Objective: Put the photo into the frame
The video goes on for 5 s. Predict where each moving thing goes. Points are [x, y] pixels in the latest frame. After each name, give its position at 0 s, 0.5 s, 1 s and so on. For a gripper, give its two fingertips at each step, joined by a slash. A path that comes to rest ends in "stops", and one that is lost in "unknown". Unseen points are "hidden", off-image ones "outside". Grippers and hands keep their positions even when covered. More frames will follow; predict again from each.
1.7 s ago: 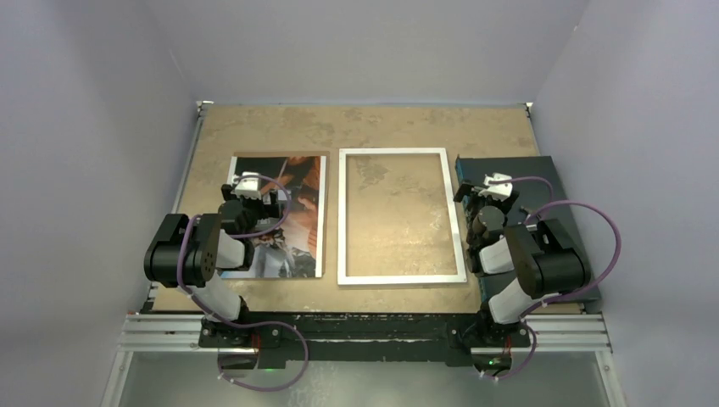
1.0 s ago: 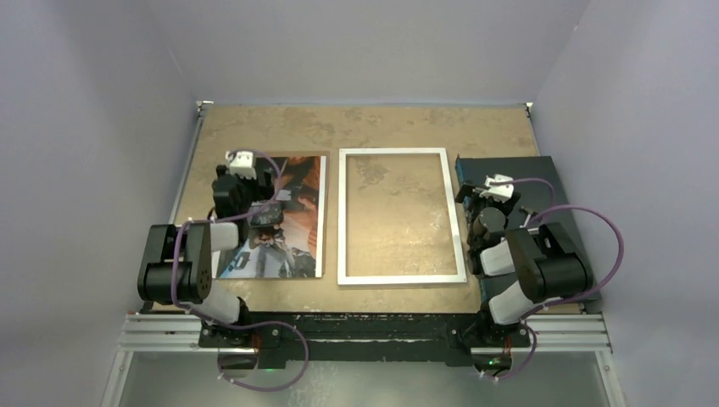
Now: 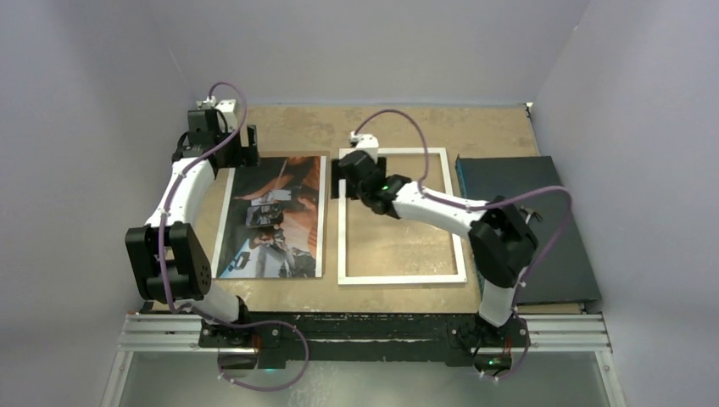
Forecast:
white wooden picture frame: [400, 215] [391, 206] [382, 197] [371, 180] [353, 153] [330, 149] [319, 144] [321, 154] [345, 178] [358, 188] [377, 197]
robot's left gripper: [226, 158]/[258, 157] [223, 173]/[253, 173] [223, 179]/[253, 180] [232, 179]/[260, 179] [256, 184]/[282, 181] [292, 182]/[314, 179] [307, 186]/[328, 184] [311, 186]/[317, 185] [300, 188]/[306, 188] [306, 191]/[311, 191] [322, 201]/[328, 201]
robot's right gripper: [337, 185]/[368, 183] [334, 216]/[357, 212] [338, 214]/[344, 213] [321, 161]/[328, 161] [316, 131]/[321, 133] [318, 123]/[320, 127] [319, 116]/[319, 120] [328, 128]/[328, 132] [365, 143]/[369, 155] [391, 157]/[395, 161] [414, 168]/[424, 173]

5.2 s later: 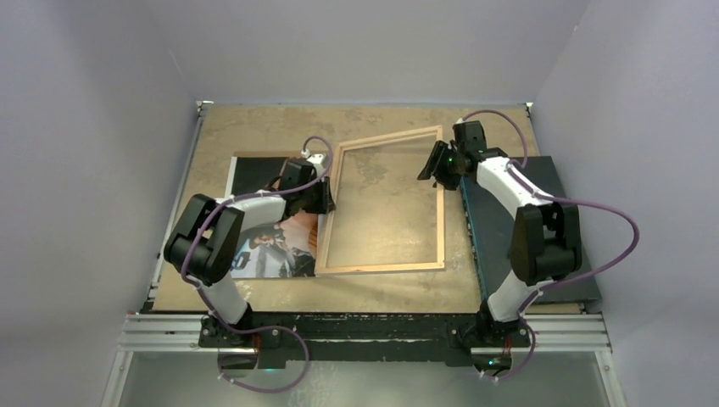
white wooden picture frame: [385, 202] [389, 205] [391, 208] [392, 209] [396, 210] stops
robot's left gripper: [329, 206]/[335, 207] [333, 204]/[338, 204] [334, 206]/[339, 206] [331, 210]/[343, 211] [334, 212]/[348, 215] [331, 212]/[345, 216] [294, 153]/[315, 156] [173, 152]/[204, 153] [182, 201]/[207, 198] [185, 204]/[211, 203] [198, 205]/[224, 207]
robot's right gripper: [418, 177]/[432, 184] [417, 189]/[439, 198] [417, 178]/[444, 188] [415, 167]/[442, 175] [417, 165]/[445, 174] [416, 172]/[444, 180] [384, 141]/[417, 147] [344, 178]/[376, 177] [300, 247]/[331, 237] [274, 237]/[305, 226] [304, 217]/[334, 212]

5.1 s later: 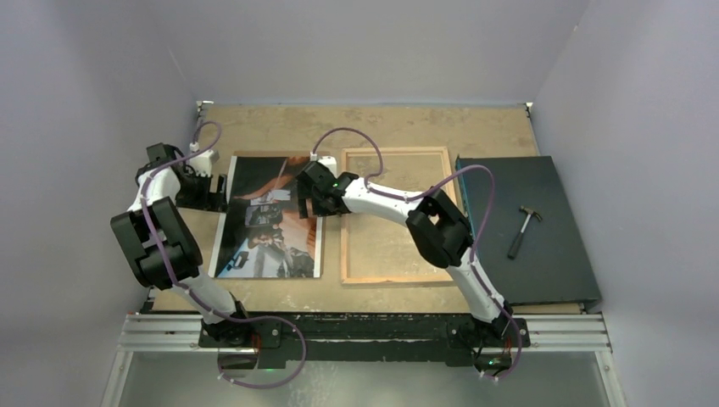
printed photo: [272, 216] [266, 215] [262, 215] [263, 215] [264, 216] [266, 218] [266, 219] [265, 221] [260, 226] stops
robot's left gripper: [202, 207]/[228, 210] [192, 202]/[217, 205] [181, 202]/[206, 203] [180, 207]/[205, 208] [186, 206]/[210, 207] [189, 209]/[213, 210] [191, 209]/[214, 210] [192, 208]/[215, 209] [193, 208]/[215, 209] [191, 208]/[214, 209] [198, 208]/[219, 209]
robot's right gripper: [307, 214]/[336, 210] [291, 214]/[321, 212] [296, 202]/[324, 204] [297, 197]/[325, 200] [292, 198]/[319, 203] [292, 198]/[319, 204] [293, 201]/[320, 207] [290, 207]/[319, 208] [290, 217]/[318, 216] [267, 192]/[289, 194] [273, 214]/[296, 217]

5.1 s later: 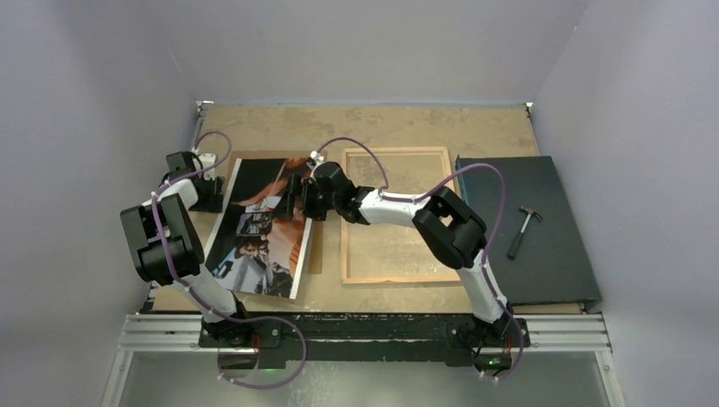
printed photo: [259, 225] [258, 222] [246, 225] [234, 229] [240, 231] [242, 231] [239, 228] [231, 226] [220, 225] stops
clear plastic sheet: [263, 217] [263, 214] [280, 209] [297, 204] [353, 193] [393, 186] [404, 185] [399, 189] stops
brown backing board: [272, 210] [274, 210] [276, 210] [278, 210] [290, 210] [294, 209] [293, 207] [284, 205] [273, 207] stops
robot's left gripper: [198, 208]/[219, 210] [199, 208]/[220, 210] [200, 205]/[220, 206] [203, 202]/[223, 203] [234, 182]/[253, 186] [306, 179]/[323, 191] [312, 194]/[327, 207] [300, 189]/[314, 203] [302, 183]/[320, 200] [332, 197]/[349, 209] [335, 198]/[345, 205]
robot's right gripper: [273, 213]/[296, 217] [292, 199]/[300, 202] [303, 198]/[304, 199] [330, 184]/[330, 184] [398, 168]/[398, 168] [434, 146]/[434, 146] [440, 154]/[440, 154] [435, 163]/[435, 163] stops

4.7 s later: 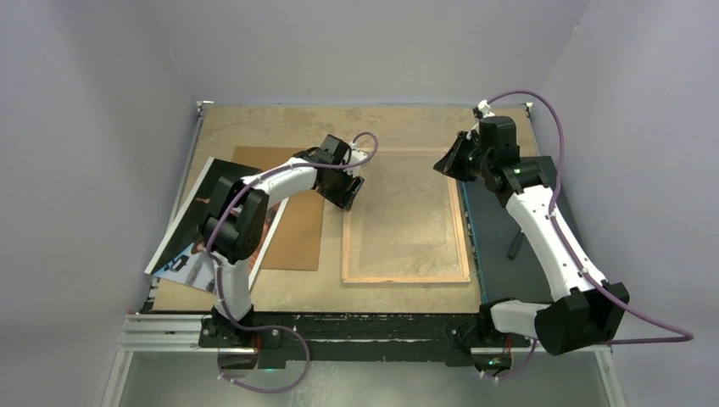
clear plastic sheet: [399, 191] [395, 193] [389, 178] [378, 177] [383, 201] [390, 204] [394, 207] stops
robot's left gripper: [335, 199]/[348, 208] [332, 195]/[342, 202] [309, 161]/[335, 172] [290, 161]/[315, 167] [285, 174]/[308, 179] [301, 192]/[323, 200] [307, 198]/[328, 207] [313, 194]/[334, 203] stops
robot's right gripper: [437, 166]/[437, 166] [434, 170]/[434, 170] [426, 141]/[426, 141] [408, 151]/[408, 151] [414, 178]/[414, 178] [428, 178]/[428, 178] [434, 186]/[434, 186] [435, 194]/[435, 194] [435, 199]/[435, 199] [434, 205]/[434, 205] [436, 208]/[436, 208]

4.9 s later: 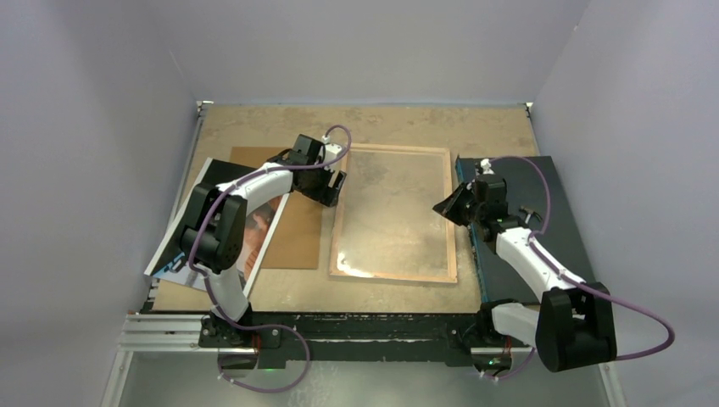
robot's left gripper: [316, 193]/[336, 203] [318, 192]/[336, 201] [324, 195]/[336, 201] [326, 195]/[336, 200] [326, 196]/[335, 201] [328, 198]/[333, 201] [328, 210]/[331, 211] stops
robot's right gripper: [435, 207]/[435, 207] [436, 206]/[436, 206] [436, 199]/[436, 199] [435, 192]/[435, 192] [436, 188]/[436, 188] [435, 192]/[435, 192] [429, 191]/[429, 191] [427, 186]/[427, 186] [427, 189]/[427, 189] [426, 190]/[426, 190] [419, 186]/[419, 186]

